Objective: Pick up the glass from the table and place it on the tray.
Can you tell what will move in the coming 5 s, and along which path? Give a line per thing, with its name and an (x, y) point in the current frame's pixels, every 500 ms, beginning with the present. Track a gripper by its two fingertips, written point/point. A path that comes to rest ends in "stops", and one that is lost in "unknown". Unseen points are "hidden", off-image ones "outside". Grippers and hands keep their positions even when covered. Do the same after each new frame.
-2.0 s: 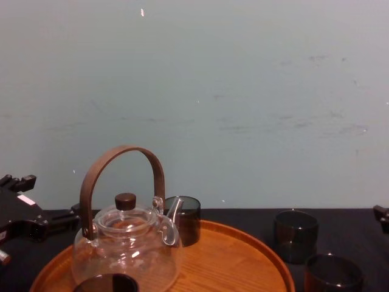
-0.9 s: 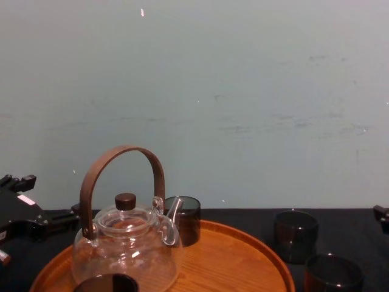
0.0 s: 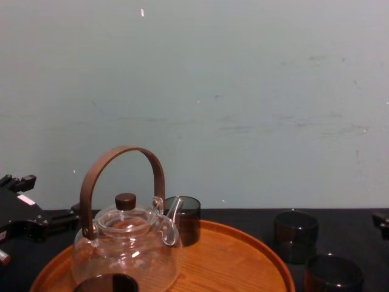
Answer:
smoky grey glass cup: (333, 285) (333, 285) (333, 285) (333, 285) (333, 285) (333, 285) (333, 285) (333, 284) (332, 283) (334, 282) (334, 276)
right gripper: (375, 218)/(388, 204) (381, 241)/(388, 222) (387, 268)/(388, 243) outside outside (331, 291)/(361, 271) (319, 291)/(351, 266) (312, 290)/(344, 263) (309, 288)/(341, 261) (309, 287)/(340, 262) (309, 280)/(341, 256)

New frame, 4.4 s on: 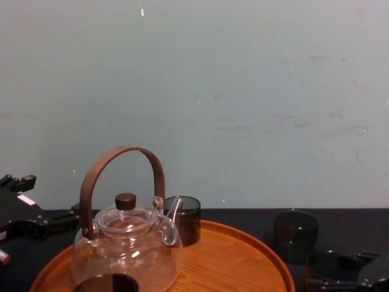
smoky grey glass cup: (334, 282) (334, 282) (333, 252) (325, 224) (290, 206) (269, 208) (254, 216) (244, 225) (238, 235) (235, 246) (235, 248)
right gripper: (309, 287)/(340, 262) (309, 287)/(340, 262) (310, 252)/(342, 230) (304, 221)/(336, 200) (269, 204)/(302, 183) (248, 206)/(281, 185) (232, 216)/(265, 194) (222, 227)/(254, 202) (215, 238)/(247, 212) (213, 248)/(246, 223) (213, 250)/(246, 224)

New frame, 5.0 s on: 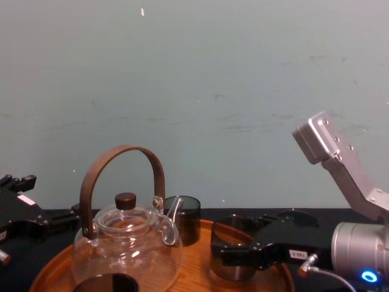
smoky grey glass cup: (235, 248) (235, 248) (234, 256) stops
right gripper: (213, 250)/(246, 224) (213, 250)/(246, 224) (212, 251)/(246, 223) (212, 251)/(246, 223) (219, 247)/(252, 220) (245, 245)/(278, 218) (276, 242)/(310, 216) (309, 238)/(341, 213) (320, 241)/(352, 219) (313, 243)/(345, 224) (307, 238)/(341, 221)

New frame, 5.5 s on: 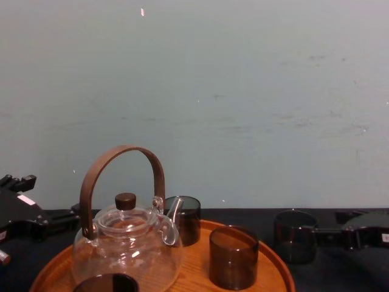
smoky grey glass cup: (295, 237) (295, 237) (295, 237) (295, 237) (294, 237) (294, 237) (294, 237) (292, 236) (306, 228) (319, 219) (331, 233)
right gripper: (302, 234)/(337, 218) (296, 234)/(330, 218) (289, 234)/(323, 218) (281, 234)/(314, 219) (275, 233)/(308, 218) (273, 233)/(305, 218) (273, 232)/(305, 218) (273, 232)/(303, 219) (286, 224)/(317, 209) (298, 215)/(331, 200) (311, 230)/(340, 210)

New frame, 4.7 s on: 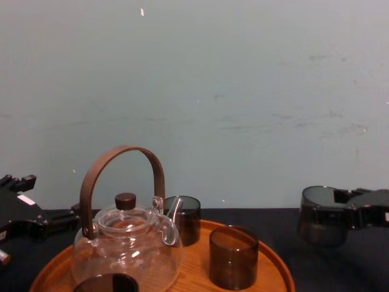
smoky grey glass cup: (324, 216) (336, 245) (329, 269) (298, 267) (267, 266) (250, 266) (233, 271) (222, 277) (218, 281) (215, 284) (213, 287)
right gripper: (303, 211)/(336, 196) (316, 243)/(342, 219) (309, 273)/(332, 240) (276, 271)/(301, 238) (246, 271)/(271, 236) (228, 271)/(253, 236) (211, 276)/(237, 240) (199, 283)/(225, 248) (195, 287)/(221, 253) (192, 289)/(218, 259) (189, 291)/(216, 264)

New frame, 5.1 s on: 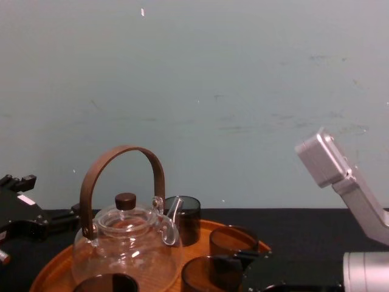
right gripper: (188, 291)/(215, 265) (188, 291)/(216, 264) (187, 291)/(217, 262) (197, 291)/(226, 264) (223, 291)/(252, 268) (271, 290)/(296, 264) (306, 258)/(331, 228) (321, 200)/(355, 184) (328, 196)/(366, 183) (334, 192)/(374, 182) (333, 192)/(374, 182)

